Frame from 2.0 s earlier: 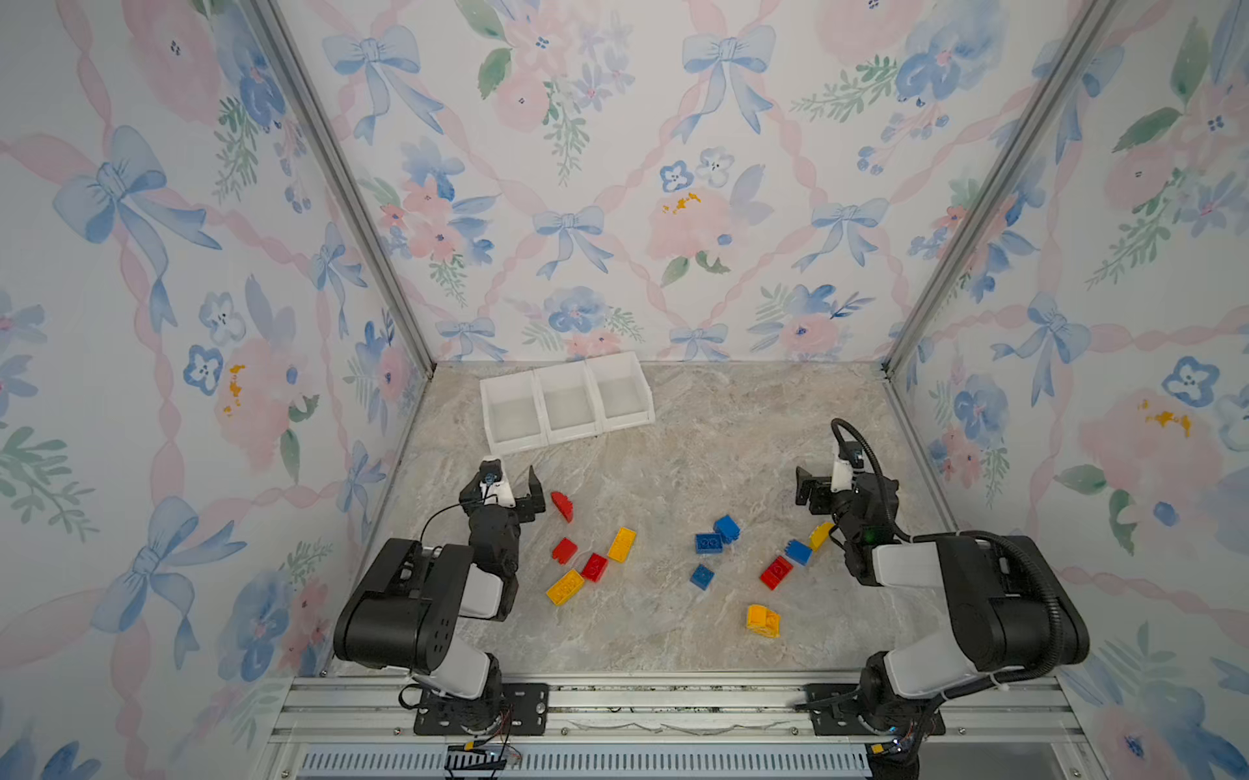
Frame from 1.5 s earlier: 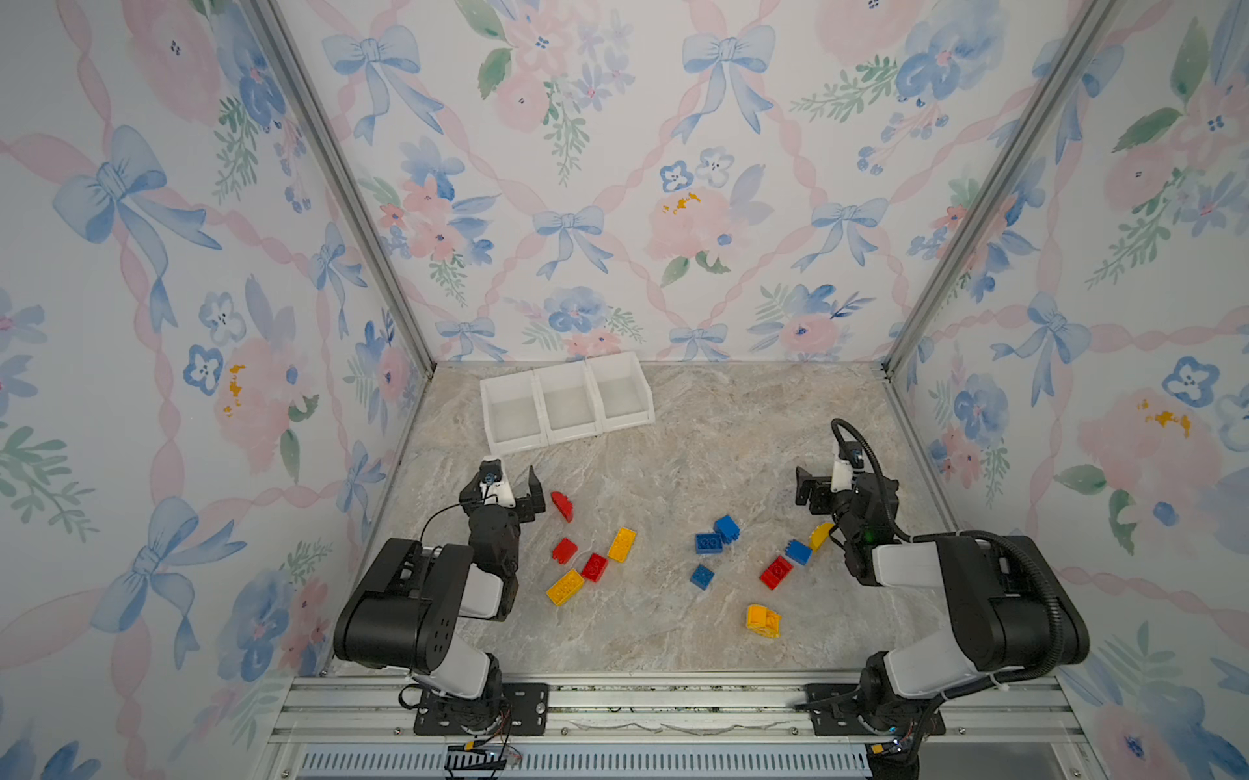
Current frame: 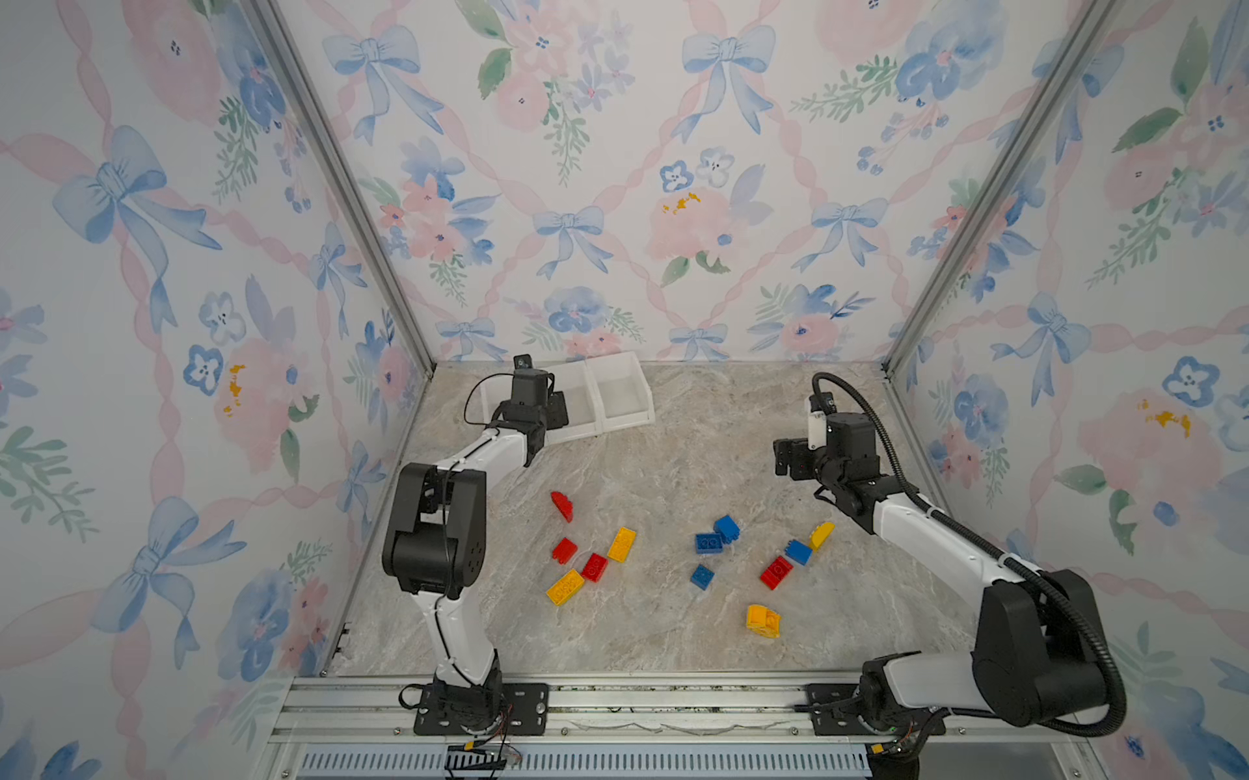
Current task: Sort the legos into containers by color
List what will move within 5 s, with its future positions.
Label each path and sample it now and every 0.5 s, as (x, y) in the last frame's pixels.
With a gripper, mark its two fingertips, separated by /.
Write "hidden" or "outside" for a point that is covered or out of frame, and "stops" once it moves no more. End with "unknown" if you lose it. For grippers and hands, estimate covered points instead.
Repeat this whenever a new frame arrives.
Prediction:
white three-compartment tray: (566, 402) (566, 402) (586, 402) (638, 420) (673, 436) (682, 444) stops
yellow lego brick: (822, 532) (822, 532) (822, 532) (822, 532) (822, 532) (822, 532) (822, 532) (822, 532) (822, 532) (814, 534) (761, 464)
robot's left gripper: (523, 409)/(558, 402) (534, 414)/(557, 408) (557, 420)/(566, 418) (609, 435)/(618, 435) (643, 449)/(651, 449) (642, 463)/(665, 465) (634, 432)/(670, 432) (599, 464)/(637, 461) (571, 474)/(609, 467) (553, 483)/(592, 473) (540, 499)/(578, 487)
robot's right gripper: (774, 445)/(820, 441) (773, 451)/(820, 447) (775, 450)/(822, 446) (777, 446)/(825, 443) (783, 448)/(832, 445) (793, 464)/(843, 465) (821, 501)/(872, 521) (816, 514)/(848, 534) (807, 524)/(830, 538) (804, 525)/(814, 531) (750, 450)/(761, 452)

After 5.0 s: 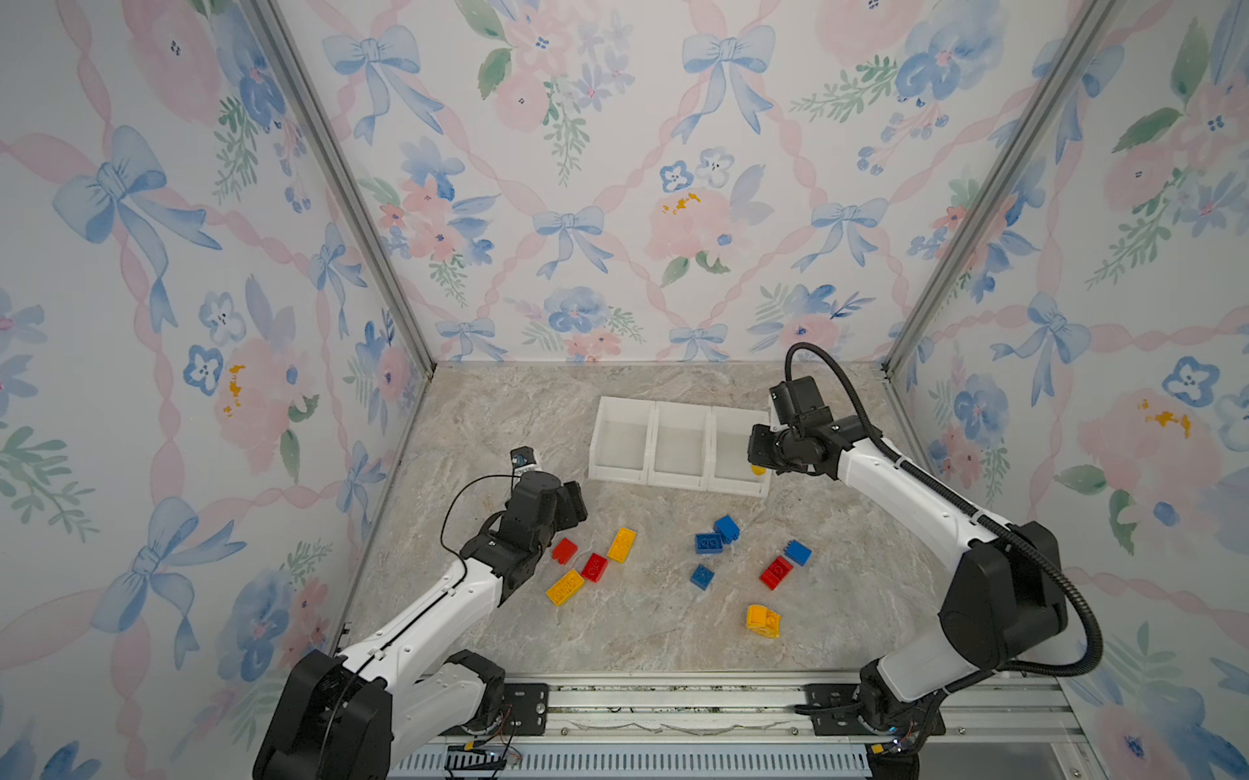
yellow lego brick: (761, 464) (742, 461) (732, 464) (738, 464) (738, 464) hidden hidden hidden hidden (738, 464) (738, 464)
robot's right gripper: (750, 450)/(761, 452) (731, 454)/(742, 455) (724, 450)/(745, 452) (728, 462)/(756, 464) (715, 510)/(745, 505) (712, 529)/(737, 520) (714, 531)/(736, 522) (718, 529)/(731, 524) (706, 498)/(719, 493) (674, 445)/(688, 441) (660, 453)/(673, 449)

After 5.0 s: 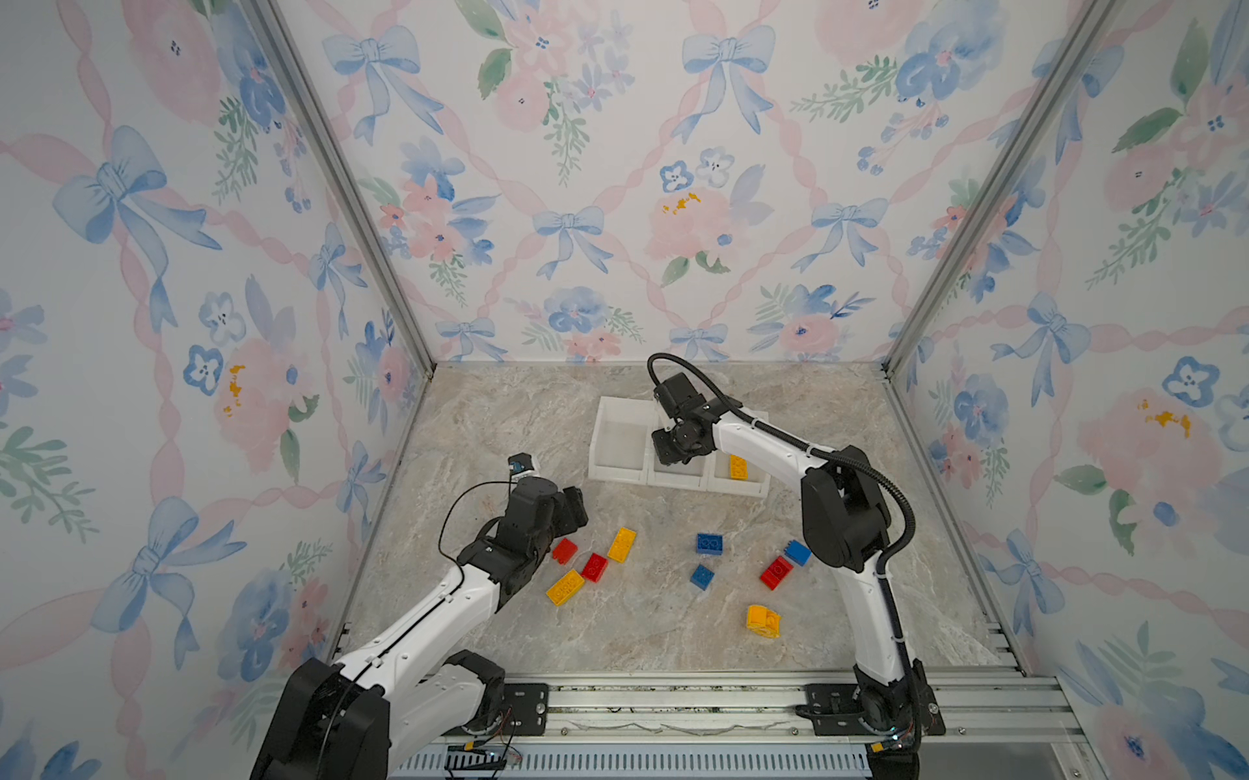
robot's left gripper: (542, 507)/(580, 493) (540, 510)/(577, 496) (543, 499)/(579, 487) (550, 502)/(581, 491) (554, 509)/(581, 499) (562, 509)/(572, 505) (562, 498)/(571, 495) (575, 460)/(584, 457) (601, 434)/(610, 432) (617, 436)/(625, 434) (610, 434)/(627, 431)
robot's right gripper: (660, 451)/(673, 448) (657, 455)/(678, 450) (664, 443)/(692, 436) (690, 447)/(721, 441) (713, 455)/(745, 449) (717, 452)/(750, 448) (722, 461)/(763, 458) (727, 463)/(768, 462) (731, 460)/(774, 460) (745, 462)/(789, 463) (754, 464)/(799, 467)

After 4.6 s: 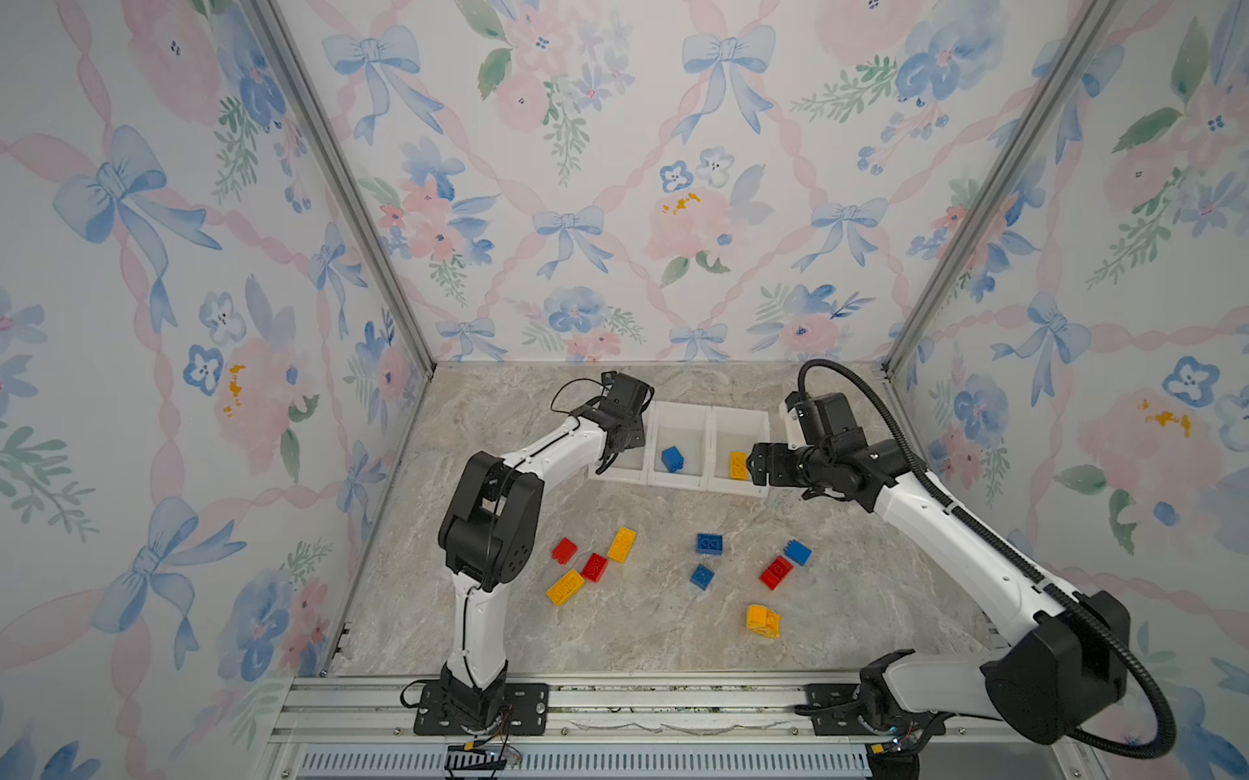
small blue lego brick: (796, 552) (796, 552) (796, 552) (796, 552) (796, 552) (796, 552) (796, 551) (794, 550) (788, 531) (750, 485) (711, 453)
robot's left gripper: (617, 434)/(626, 433) (609, 435)/(628, 432) (599, 436)/(625, 431) (585, 445)/(619, 438) (579, 449)/(616, 442) (574, 456)/(613, 447) (569, 455)/(609, 446) (568, 455)/(609, 445) (566, 457)/(607, 446) (560, 467)/(601, 456) (552, 479)/(592, 466)
robot's right gripper: (748, 463)/(792, 465) (756, 467)/(800, 470) (760, 482)/(805, 486) (764, 512)/(809, 522) (770, 531)/(810, 549) (780, 536)/(814, 557) (781, 539)/(811, 559) (785, 541)/(804, 553) (778, 523)/(797, 534) (738, 476)/(757, 483) (698, 444)/(717, 449)

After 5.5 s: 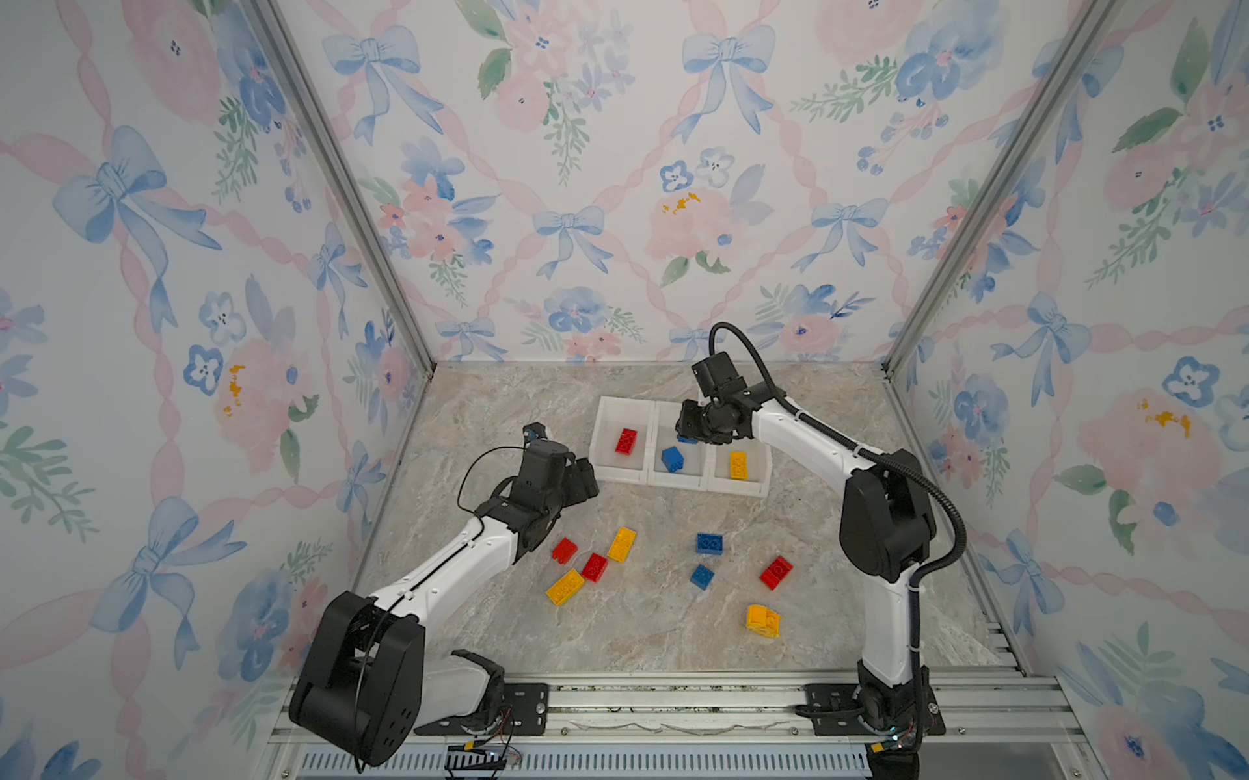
robot's left gripper: (552, 482)/(591, 469) (550, 484)/(589, 470) (550, 482)/(589, 468) (550, 489)/(590, 475) (554, 498)/(595, 485) (543, 536)/(581, 526) (543, 560)/(576, 554) (557, 549)/(586, 547) stops
robot's right gripper: (676, 427)/(694, 431) (668, 427)/(690, 431) (665, 428)/(691, 433) (679, 443)/(712, 449) (709, 483)/(746, 490) (726, 502)/(767, 512) (734, 512)/(777, 523) stops

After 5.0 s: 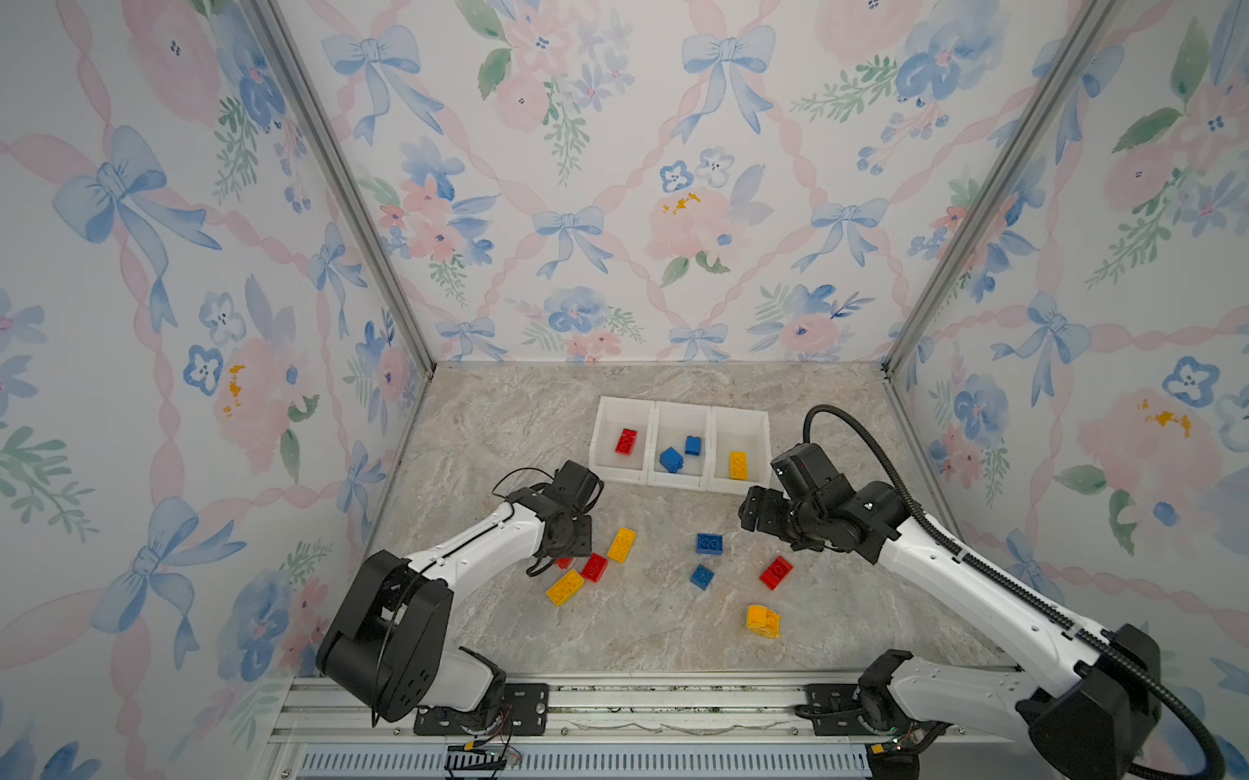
small red lego brick: (564, 558) (564, 558) hidden hidden hidden hidden (617, 447) (613, 448) (613, 448) hidden (613, 448)
robot's left gripper: (557, 546)/(584, 544) (556, 555)/(582, 555) (564, 554)/(580, 554) (579, 504)/(593, 504) (602, 460)/(615, 459) (617, 433)/(629, 433) (606, 433)/(629, 432) (606, 430)/(633, 430) (606, 434)/(636, 433) (596, 454)/(629, 451) (581, 473)/(618, 469)
robot's right gripper: (740, 512)/(784, 526) (740, 512)/(784, 526) (738, 514)/(783, 528) (740, 512)/(785, 526) (740, 509)/(788, 526) (746, 508)/(795, 525) (751, 508)/(800, 526) (751, 509)/(800, 527) (754, 523)/(800, 541) (762, 549)/(801, 571) (758, 553)/(793, 575)

